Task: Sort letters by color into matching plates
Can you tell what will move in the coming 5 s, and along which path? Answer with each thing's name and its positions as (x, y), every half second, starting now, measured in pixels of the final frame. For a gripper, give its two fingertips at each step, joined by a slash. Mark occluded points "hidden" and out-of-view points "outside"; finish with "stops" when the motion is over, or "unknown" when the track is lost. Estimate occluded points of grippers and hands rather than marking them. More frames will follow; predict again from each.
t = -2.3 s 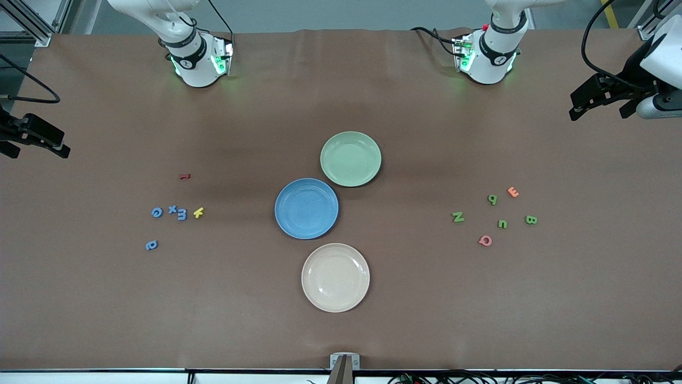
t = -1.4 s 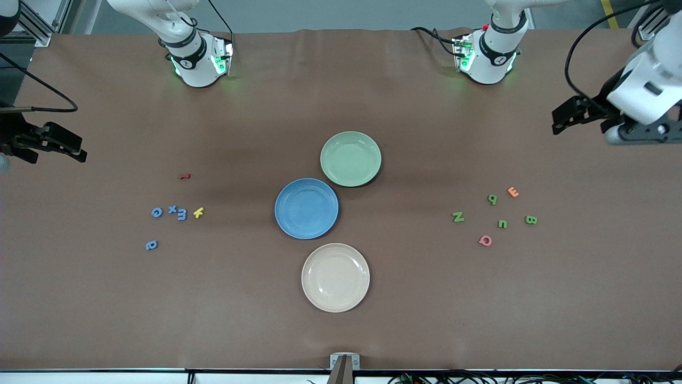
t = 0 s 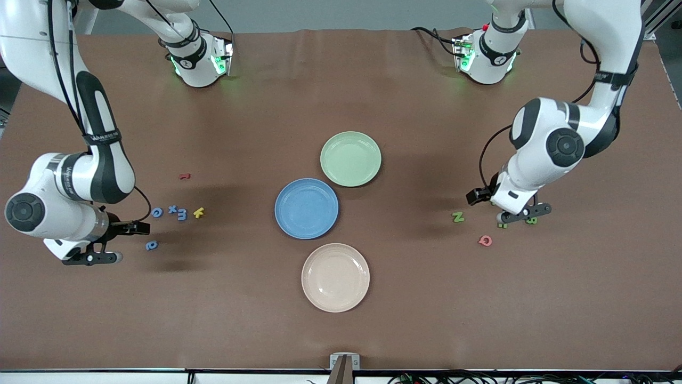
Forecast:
robot's left gripper: (472, 202)/(498, 196) (459, 213)/(480, 208) (454, 215)/(472, 210) (451, 218)/(468, 214) (451, 219)/(467, 215) (454, 220)/(464, 217) (443, 216)/(453, 213) (410, 195)/(420, 191) (386, 180)/(395, 175) (366, 164)/(375, 159) (355, 160)/(365, 153)
robot's right gripper: (115, 233)/(146, 232) (129, 239)/(158, 238) (136, 243)/(163, 242) (141, 244)/(164, 242) (144, 245)/(161, 244) (147, 246)/(158, 245) (150, 241)/(161, 240) (170, 222)/(182, 222) (223, 207)/(235, 209) (265, 200)/(276, 203) (287, 200)/(297, 204)

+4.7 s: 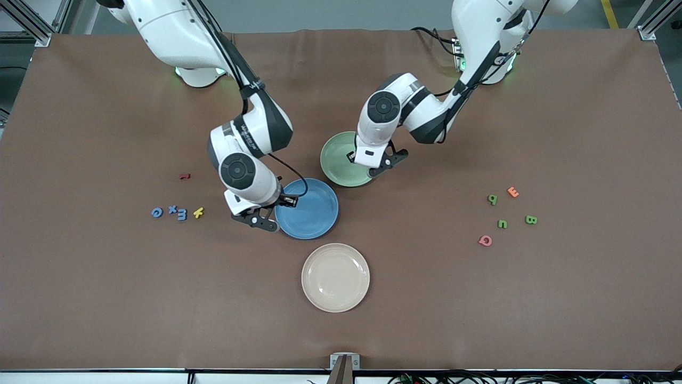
robot's left gripper: (360, 159)/(368, 154) (353, 166)/(368, 154) (383, 198)/(404, 180) (441, 216)/(467, 205) (490, 222)/(517, 220) (497, 224)/(521, 225) (491, 225)/(511, 227) (494, 225)/(513, 226) (495, 224)/(510, 225) (498, 224)/(506, 224) (471, 207)/(479, 207)
robot's right gripper: (277, 200)/(287, 203) (292, 200)/(302, 203) (300, 195)/(310, 198) (292, 191)/(313, 198) (248, 186)/(277, 196) (195, 187)/(226, 194) (136, 203)/(165, 204) (122, 223)/(151, 219) (130, 226)/(155, 221) (139, 219)/(160, 214) (143, 215)/(164, 210)

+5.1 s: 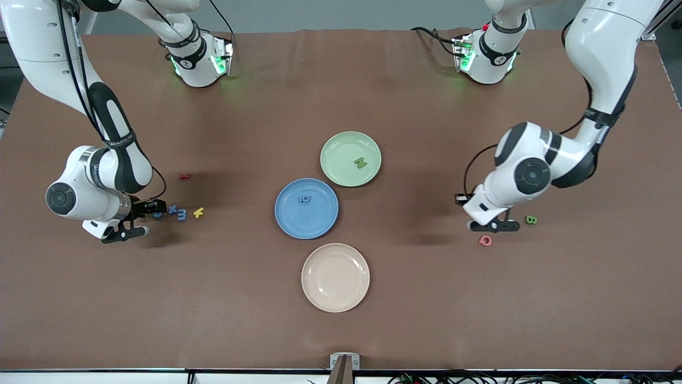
robot's left gripper: (463, 204)/(472, 204) (409, 178)/(417, 177) (368, 157)/(376, 154) (349, 155)/(356, 152) (341, 166)/(357, 157) (390, 201)/(416, 189) (461, 219)/(491, 212) (502, 220)/(534, 219) (526, 222)/(556, 224) (527, 222)/(554, 224) (523, 220)/(547, 223)
robot's right gripper: (144, 215)/(164, 210) (146, 216)/(163, 212) (149, 216)/(160, 213) (150, 216)/(160, 214) (150, 214)/(161, 212) (173, 207)/(184, 206) (236, 192)/(247, 192) (279, 193)/(290, 195) (304, 198)/(315, 200) (310, 201)/(321, 203) (310, 200)/(327, 203)

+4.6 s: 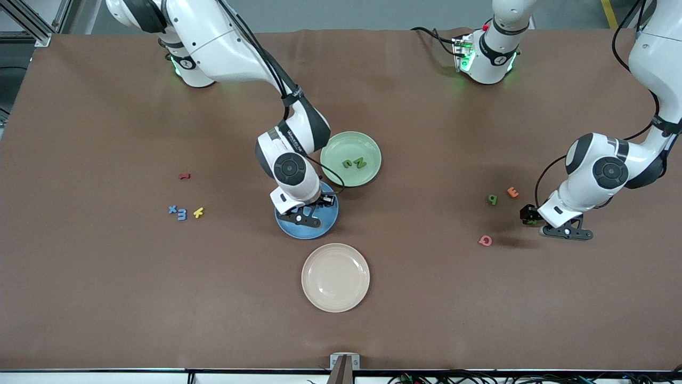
robot's left gripper: (526, 221)/(552, 224) (524, 220)/(545, 223) (528, 221)/(539, 222) (522, 220)/(532, 222) (488, 209)/(499, 210) (438, 189)/(449, 188) (386, 159)/(396, 157) (362, 147)/(372, 143) (346, 146)/(355, 142) (339, 156)/(358, 145) (362, 184)/(385, 169)
robot's right gripper: (312, 201)/(322, 203) (305, 196)/(327, 201) (253, 183)/(284, 188) (182, 189)/(213, 190) (133, 208)/(163, 203) (141, 220)/(169, 213) (147, 219)/(173, 211) (152, 210)/(178, 203) (153, 213)/(178, 205) (155, 215)/(175, 209) (161, 214)/(170, 212)

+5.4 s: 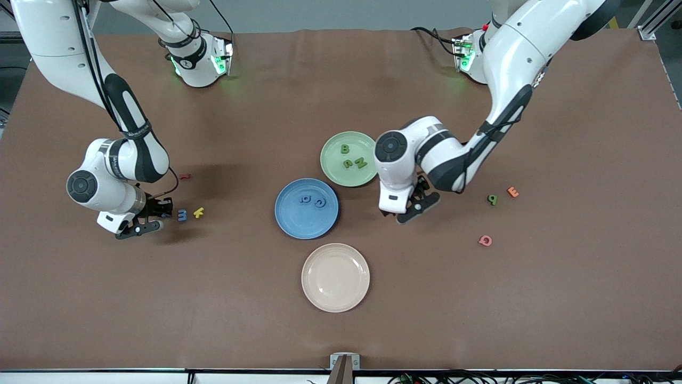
robot's left gripper: (395, 213)/(419, 198) (436, 230)/(466, 217) (499, 219)/(536, 208) (555, 177)/(596, 167) (574, 134)/(615, 125) (566, 112)/(609, 106) (565, 118)/(607, 112) (532, 154)/(570, 149) (489, 188)/(523, 191) (473, 195)/(501, 202) (479, 197)/(502, 203)
robot's right gripper: (161, 214)/(169, 212) (163, 217)/(171, 214) (193, 215)/(201, 213) (258, 202)/(266, 203) (287, 210)/(295, 212) (293, 216)/(301, 218) (288, 217)/(306, 220) (241, 198)/(272, 203) (167, 201)/(198, 199) (141, 224)/(170, 218) (154, 224)/(182, 218)

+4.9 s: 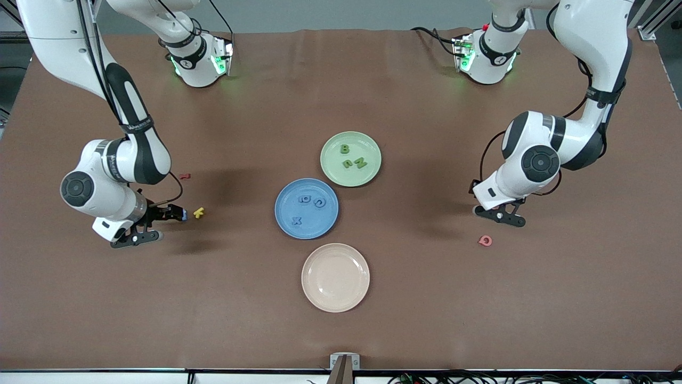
robot's left gripper: (476, 196)/(499, 202) (484, 201)/(506, 206) (485, 200)/(504, 204) (484, 199)/(502, 202) (487, 197)/(503, 201) (490, 198)/(499, 200) (475, 193)/(483, 195) (423, 173)/(431, 174) (376, 156)/(384, 155) (350, 148)/(358, 146) (349, 166)/(373, 159)
robot's right gripper: (151, 224)/(179, 218) (159, 222)/(186, 216) (162, 221)/(188, 216) (168, 221)/(189, 216) (172, 221)/(184, 218) (174, 220)/(182, 218) (183, 220)/(191, 217) (211, 219)/(221, 218) (270, 208)/(279, 209) (295, 219)/(303, 220) (307, 219)/(316, 221)

